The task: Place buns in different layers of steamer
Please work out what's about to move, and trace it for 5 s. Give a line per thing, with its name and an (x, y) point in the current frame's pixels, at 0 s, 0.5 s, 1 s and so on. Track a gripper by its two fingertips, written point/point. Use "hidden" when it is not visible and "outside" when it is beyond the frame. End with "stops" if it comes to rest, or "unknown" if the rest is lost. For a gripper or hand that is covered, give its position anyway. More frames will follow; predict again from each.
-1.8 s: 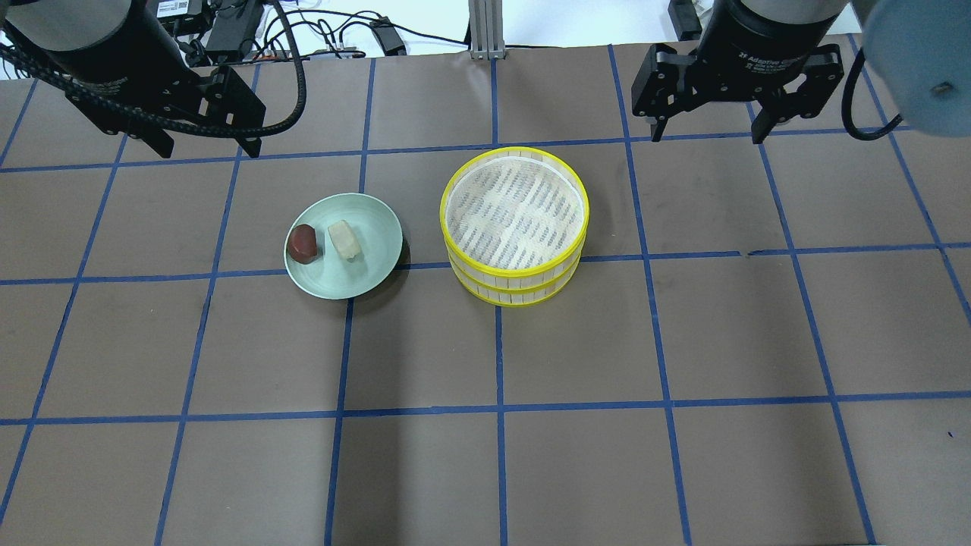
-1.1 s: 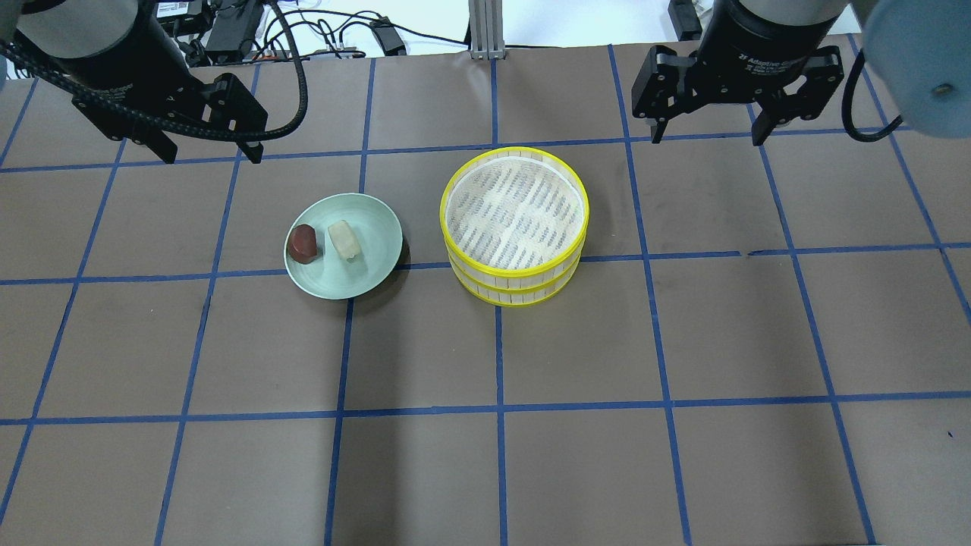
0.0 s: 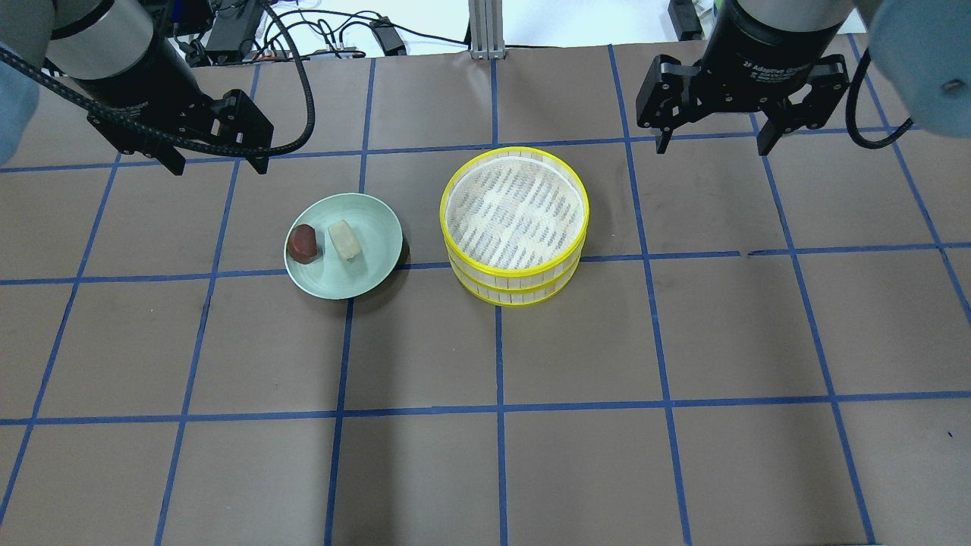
robot's left gripper: (186, 173)/(262, 170) (194, 186)/(269, 184) (194, 186)/(269, 185) (192, 187)/(267, 186) (189, 189)/(263, 189) (212, 185)/(281, 179) (247, 182)/(308, 172) (288, 204)/(342, 191) (306, 226)/(356, 211) (322, 234)/(371, 217) (331, 241)/(378, 226)
robot's right gripper: (663, 146)/(756, 149) (658, 194)/(747, 195) (700, 189)/(803, 191) (725, 179)/(837, 183) (718, 162)/(825, 167) (667, 157)/(761, 164) (644, 140)/(727, 144) (633, 158)/(709, 161) (587, 187)/(652, 189) (579, 204)/(636, 207) (575, 202)/(622, 207)

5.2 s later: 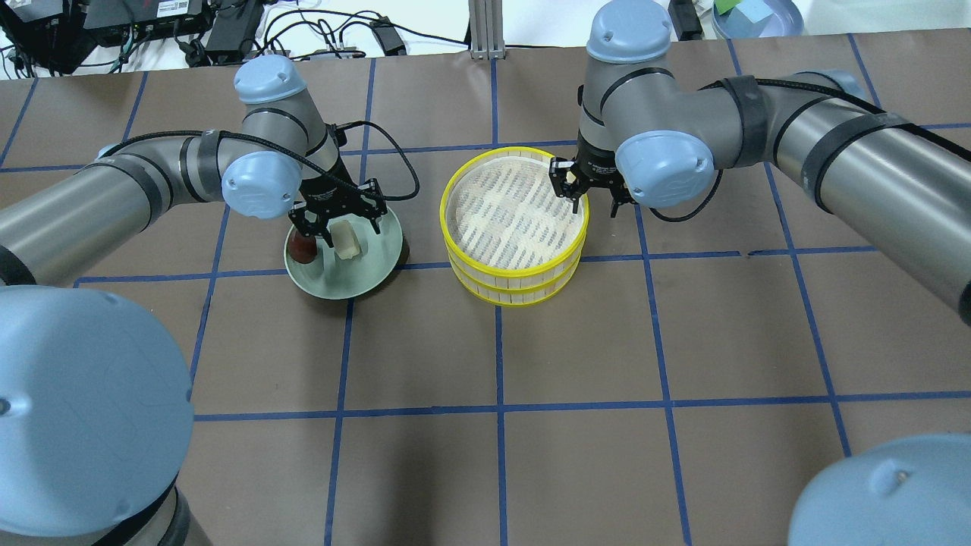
white bun: (344, 240) (338, 226) (332, 213) (377, 197) (441, 186) (489, 191) (510, 197) (518, 195) (516, 181) hidden hidden
yellow-rimmed steamer layer: (514, 217) (524, 209) (533, 202) (579, 199) (630, 199) (659, 201) (670, 203) (670, 206) (665, 198) (638, 173) (552, 164)
robot's left gripper: (332, 244)/(377, 230) (330, 232)/(348, 228) (326, 209)/(331, 208) (365, 183)/(369, 182) (441, 179)/(444, 177) (501, 201)/(505, 200) (494, 201)/(528, 186) (469, 196)/(521, 177) (438, 191)/(491, 173) (344, 177)/(399, 169) (285, 192)/(342, 198)
robot's right gripper: (576, 205)/(617, 209) (592, 210)/(598, 211) (606, 201)/(612, 201) (681, 189)/(688, 190) (735, 184)/(743, 183) (772, 176)/(780, 175) (776, 184)/(784, 184) (776, 186)/(784, 185) (776, 183)/(784, 182) (743, 149)/(750, 148) (623, 145)/(629, 145)

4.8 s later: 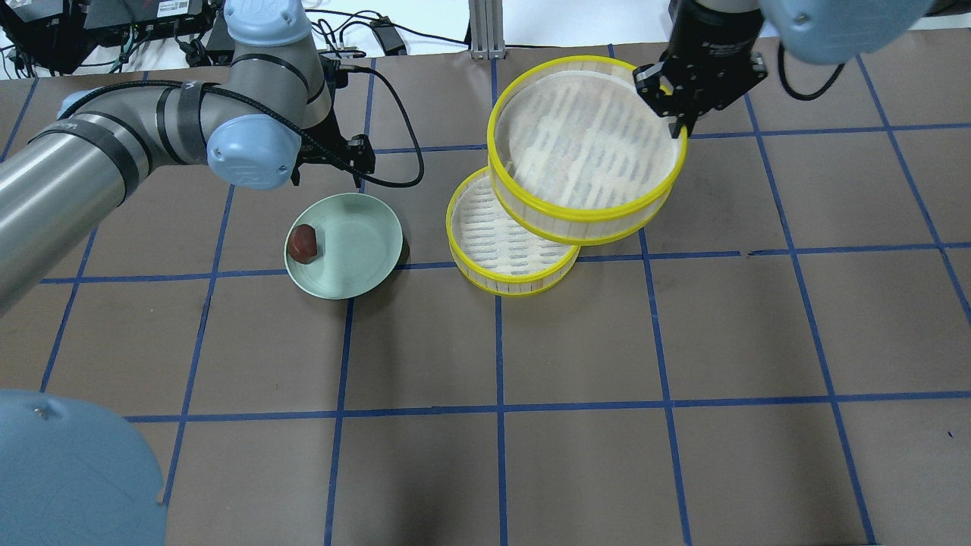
brown bun: (303, 243) (303, 243) (303, 243) (303, 243) (303, 243) (303, 243) (300, 241) (294, 225) (296, 207) (303, 197) (310, 189)
yellow-rimmed steamer layer: (587, 150) (513, 181) (511, 191) (514, 198) (517, 203) (519, 209) stops
robot's left gripper: (301, 183)/(357, 184) (281, 210)/(337, 218) (282, 228)/(336, 237) (276, 235)/(330, 243) (279, 240)/(331, 248) (282, 243)/(332, 251) (292, 245)/(312, 247) (289, 226)/(297, 226) (289, 205)/(295, 205) (305, 198)/(311, 198) (304, 192)/(310, 191)
robot's right gripper: (674, 133)/(680, 132) (588, 171)/(594, 170) (586, 176)/(591, 176) (586, 182)/(591, 181) (589, 191)/(594, 190) (590, 200)/(595, 200) stops

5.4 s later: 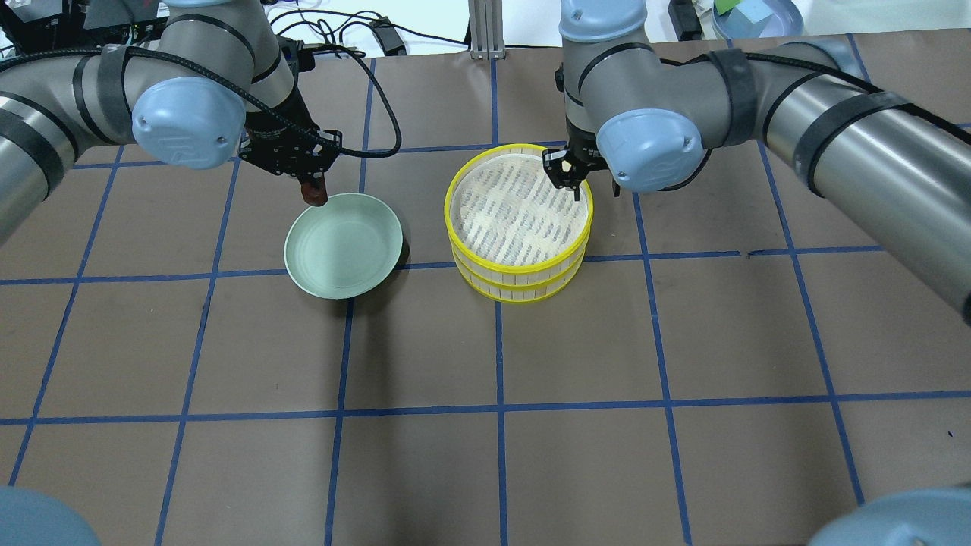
brown bun: (313, 187) (346, 176) (423, 161) (454, 189) (486, 216) (518, 243) stops
robot's left gripper: (309, 188)/(315, 187) (338, 175)/(344, 174) (415, 159)/(421, 156) (488, 163)/(494, 161) (497, 174)/(530, 162) (465, 169)/(522, 151) (375, 151)/(436, 139) (265, 148)/(336, 141) (214, 164)/(293, 158) (137, 148)/(223, 142) (154, 153)/(236, 145)
robot's right gripper: (582, 194)/(614, 191) (602, 158)/(678, 157) (636, 132)/(727, 136) (673, 130)/(766, 137) (692, 128)/(785, 134) (696, 127)/(789, 134) (700, 124)/(794, 131) (709, 114)/(805, 120) (715, 133)/(811, 134) (714, 147)/(806, 147) (646, 158)/(722, 157)

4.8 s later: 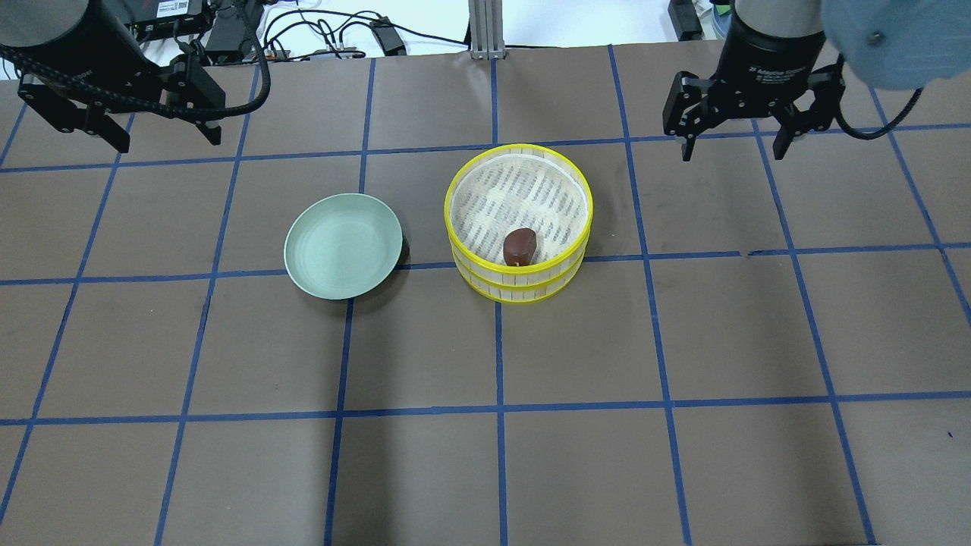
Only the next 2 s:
robot's left gripper: (131, 149)/(215, 141) (190, 159)/(270, 155) (202, 162)/(282, 160) stops
robot's right gripper: (687, 154)/(771, 154) (573, 179)/(641, 181) (548, 193)/(611, 198) (580, 175)/(648, 178) (639, 167)/(727, 159)

